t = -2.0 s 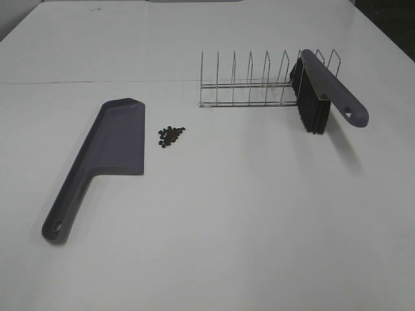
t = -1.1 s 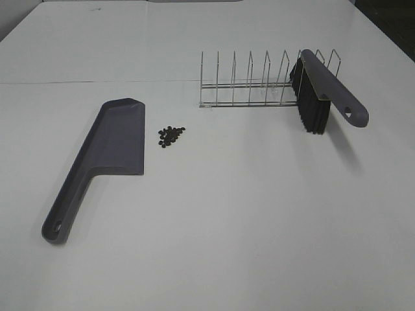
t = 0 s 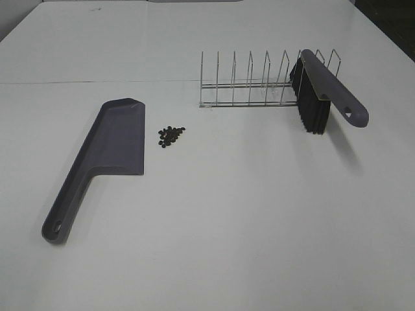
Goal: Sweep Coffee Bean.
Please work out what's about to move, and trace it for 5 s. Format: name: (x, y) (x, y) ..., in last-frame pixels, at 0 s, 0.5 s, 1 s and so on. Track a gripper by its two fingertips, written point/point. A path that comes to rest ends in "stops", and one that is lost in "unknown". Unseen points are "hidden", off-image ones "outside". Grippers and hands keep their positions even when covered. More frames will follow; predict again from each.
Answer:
dark grey dustpan: (102, 159) (102, 159) (102, 159) (102, 159) (102, 159) (102, 159) (102, 159) (102, 159) (102, 159) (101, 159) (98, 145)
left gripper: outside outside outside outside outside outside outside (11, 166)/(39, 167) (35, 181)/(75, 182) (51, 194)/(84, 196) (54, 187)/(79, 189)

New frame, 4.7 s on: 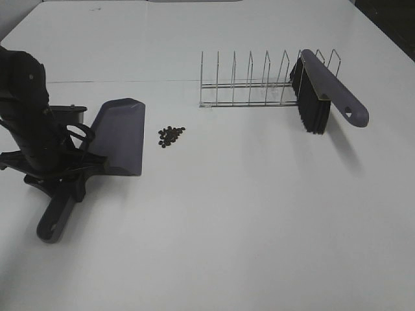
dark grey dustpan: (100, 159) (97, 134) (93, 116) (93, 115) (93, 116) (93, 116) (93, 117) (93, 118) (95, 125) (98, 131) (101, 138)
grey hand brush with black bristles: (324, 93) (324, 93) (324, 93) (324, 93) (324, 93) (324, 93) (330, 72) (340, 43) (343, 40) (347, 38) (350, 35)
pile of coffee beans: (171, 135) (171, 135) (171, 135) (171, 135) (171, 135) (171, 135) (171, 135) (170, 136) (162, 139) (153, 143) (145, 146)
left gripper: (56, 199)/(80, 201) (52, 176)/(77, 178) (47, 160)/(73, 163) (47, 158)/(72, 161) (47, 159)/(72, 161) (47, 159)/(72, 161) (47, 159)/(72, 161) (47, 159)/(72, 162) (49, 166)/(75, 168) (52, 172)/(77, 175) (55, 179)/(80, 182)
right gripper: outside outside outside outside outside (305, 76)/(335, 80) (313, 63)/(339, 63) (324, 44)/(345, 40) (327, 41)/(348, 37) (330, 38)/(351, 33) (333, 35)/(355, 30)

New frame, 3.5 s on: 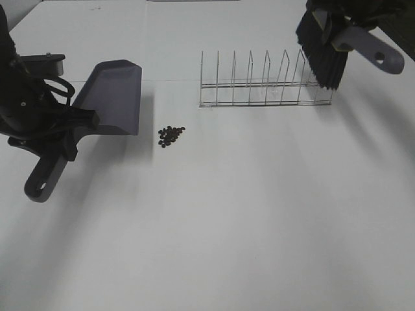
dark grey dustpan: (93, 118) (95, 124) (98, 131) (100, 137) (103, 144) (106, 150) (108, 157) (111, 163) stops
grey hand brush with black bristles: (340, 43) (343, 41) (347, 38) (350, 35) (354, 32) (357, 29) (360, 26) (364, 24) (364, 29) (363, 38) (361, 47)
pile of coffee beans: (171, 135) (162, 139) (154, 142) (146, 146) (137, 149) (129, 153) (121, 156) (112, 160) stops
left gripper: (47, 159)/(72, 161) (49, 165)/(74, 168) (52, 172)/(77, 175) (54, 178)/(79, 181) (57, 185)/(82, 188) (60, 191)/(84, 194) (62, 198)/(87, 201) (65, 205)/(89, 208) stops
right gripper: (324, 44)/(344, 40) (327, 41)/(348, 37) (330, 38)/(351, 34) (332, 35)/(354, 30) (335, 32)/(358, 27) (338, 29)/(361, 24) (341, 27)/(364, 21) (343, 24)/(368, 17) (343, 28)/(367, 21) (341, 35)/(365, 29) (339, 43)/(362, 37)

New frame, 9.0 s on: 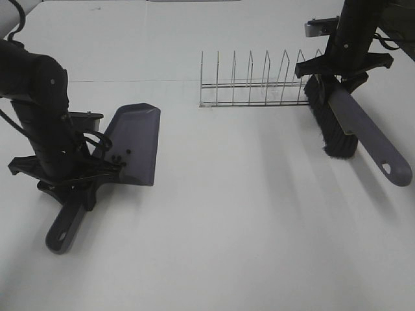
grey hand brush with black bristles: (350, 121) (348, 118) (345, 115) (342, 112) (340, 109) (337, 105) (334, 102) (332, 95) (332, 92) (332, 111) (316, 125)
right gripper: (323, 104)/(342, 99) (322, 103)/(342, 99) (322, 103)/(342, 98) (321, 102)/(341, 98) (321, 102)/(341, 98) (320, 102)/(340, 97) (319, 101)/(340, 97) (318, 96)/(339, 91) (315, 90)/(340, 85) (305, 87)/(345, 86) (297, 75)/(339, 76)

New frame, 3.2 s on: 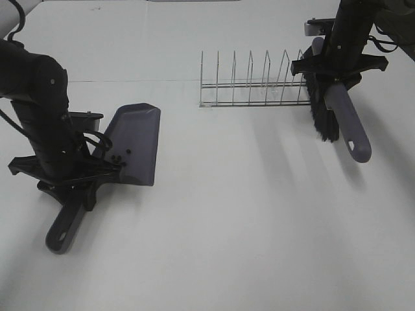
dark grey dustpan: (113, 167) (113, 167) (113, 167) (113, 167) (113, 167) (115, 165) (117, 163) (120, 160) stops
grey hand brush with black bristles: (333, 101) (332, 91) (332, 100) (326, 117) (316, 125) (321, 124) (328, 122) (336, 121) (349, 121) (358, 110) (354, 110)
pile of coffee beans: (113, 161) (113, 161) (113, 161) (113, 161) (113, 161) (115, 160) (117, 158) (119, 156) stops
left gripper: (65, 207)/(89, 211) (65, 207)/(89, 211) (65, 207)/(89, 211) (65, 207)/(89, 211) (65, 207)/(89, 211) (67, 205)/(92, 209) (70, 202)/(94, 206) (73, 199)/(97, 203) stops
right gripper: (319, 101)/(340, 97) (318, 93)/(338, 88) (311, 89)/(342, 86) (302, 82)/(343, 82) (295, 75)/(338, 76) (300, 84)/(338, 85) (309, 98)/(339, 96) (317, 111)/(341, 108) (333, 123)/(356, 117) (343, 112)/(366, 105) (338, 112)/(361, 105)

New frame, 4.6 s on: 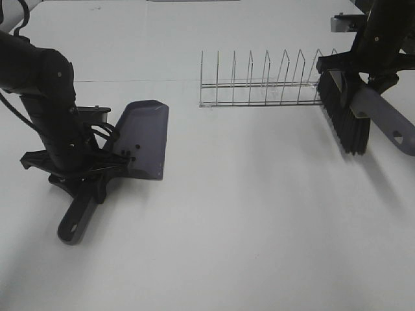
dark grey dustpan: (122, 161) (122, 161) (122, 161) (122, 161) (122, 161) (125, 159) (141, 141) (154, 152) (153, 156) stops
grey hand brush with black bristles: (360, 106) (352, 110) (338, 98) (336, 97) (333, 95) (328, 94) stops
pile of coffee beans: (121, 156) (121, 156) (121, 156) (121, 156) (121, 156) (124, 155) (139, 138) (151, 150) (148, 155) stops
left gripper: (76, 200)/(100, 203) (76, 200)/(100, 203) (76, 200)/(100, 203) (76, 200)/(100, 203) (76, 200)/(101, 203) (80, 198)/(105, 202) (99, 182)/(123, 185) (112, 191)/(137, 194) (104, 196)/(147, 196) (48, 140)/(96, 142) (0, 93)/(52, 95)
right gripper: (344, 108)/(368, 102) (336, 112)/(359, 105) (323, 101)/(346, 95) (322, 99)/(344, 92) (320, 97)/(342, 90) (309, 86)/(343, 84) (303, 69)/(346, 70) (300, 65)/(343, 68) (301, 43)/(349, 47) (338, 74)/(384, 76) (370, 100)/(414, 102)

